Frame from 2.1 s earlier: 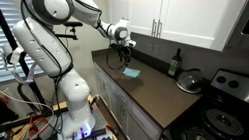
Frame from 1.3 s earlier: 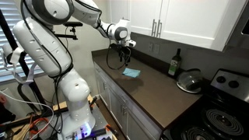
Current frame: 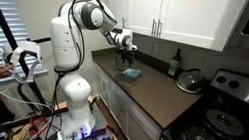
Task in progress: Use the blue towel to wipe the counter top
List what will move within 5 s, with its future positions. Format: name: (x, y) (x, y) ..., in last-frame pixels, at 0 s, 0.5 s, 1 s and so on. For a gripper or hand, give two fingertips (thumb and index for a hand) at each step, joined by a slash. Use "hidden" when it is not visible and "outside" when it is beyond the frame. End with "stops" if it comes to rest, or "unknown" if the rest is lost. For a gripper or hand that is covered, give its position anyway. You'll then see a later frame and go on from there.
blue towel: (131, 73) (131, 73) (131, 73) (131, 73) (131, 73) (131, 73) (131, 73) (134, 74) (139, 75) (146, 77) (148, 78)
human hand on the left: (9, 66)/(13, 69) (14, 67)/(19, 69) (14, 67)/(19, 69) (15, 67)/(20, 68) (16, 67)/(21, 69) (17, 68)/(23, 70) (18, 70)/(24, 72) (17, 75)/(23, 76) (14, 81)/(20, 83) (11, 87)/(17, 91) (10, 79)/(16, 82)
gripper: (130, 67)/(124, 64) (129, 68)/(124, 65) (130, 70)/(125, 67) (132, 70)/(126, 68) (134, 71)/(128, 69) (134, 73)/(128, 70) (133, 74)/(127, 72) (134, 75)/(129, 73) (141, 77)/(135, 74) (148, 80)/(142, 77) (149, 81)/(144, 78)

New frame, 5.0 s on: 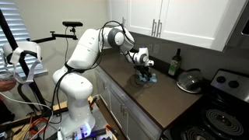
blue towel: (148, 78) (150, 78) (151, 78) (151, 78) (151, 79) (150, 79) (150, 80) (147, 81) (144, 82) (141, 79) (142, 79)
human hand on the left: (10, 79)/(16, 82) (11, 77)/(17, 79) (12, 80)/(18, 83) (4, 86)/(11, 89) outside outside outside outside (9, 77)/(15, 79) (12, 82)/(18, 85) (13, 81)/(19, 85)
gripper: (149, 81)/(144, 78) (150, 80)/(146, 78) (149, 79)/(148, 79) (149, 79)/(148, 79) (149, 80)/(149, 80) (148, 79)/(148, 79) (147, 76)/(147, 76) (147, 77)/(147, 77) (142, 77)/(142, 77) (138, 75)/(137, 75) (139, 75)/(139, 75)

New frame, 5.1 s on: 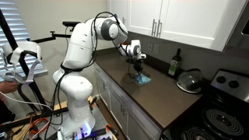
blue towel: (142, 79) (142, 79) (142, 79) (141, 79) (141, 79) (148, 80) (153, 82) (153, 84) (152, 85) (143, 80) (139, 78)
human hand on the left: (13, 81)/(19, 84) (9, 75)/(15, 78) (6, 70)/(11, 73) (4, 66)/(7, 69) (1, 61)/(3, 64) (4, 69)/(8, 72) (5, 72)/(10, 75) (4, 68)/(7, 72) (2, 63)/(4, 67) (1, 58)/(2, 61) (1, 59)/(3, 63)
gripper: (139, 75)/(139, 75) (139, 74)/(139, 74) (139, 75)/(139, 74) (138, 76)/(135, 75) (135, 77)/(134, 77) (141, 77)/(141, 77) (152, 82)/(152, 81) (155, 85)/(155, 85) (147, 82)/(146, 82) (137, 78)/(137, 78) (133, 76)/(133, 76)

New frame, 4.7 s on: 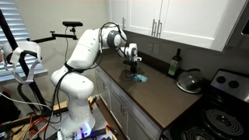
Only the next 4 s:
blue towel: (139, 78) (140, 77) (148, 80) (154, 84) (153, 86) (145, 85) (139, 81) (135, 79) (133, 79)
human hand on the left: (0, 57)/(2, 60) (1, 62)/(3, 65) (4, 67)/(8, 70) outside outside outside outside outside outside
gripper: (135, 77)/(134, 77) (134, 76)/(134, 76) (143, 78)/(143, 78) (151, 83)/(151, 82) (148, 84)/(148, 84) (139, 82)/(139, 82) (133, 79)/(133, 79) (130, 78)/(128, 78) (130, 77)/(126, 76)

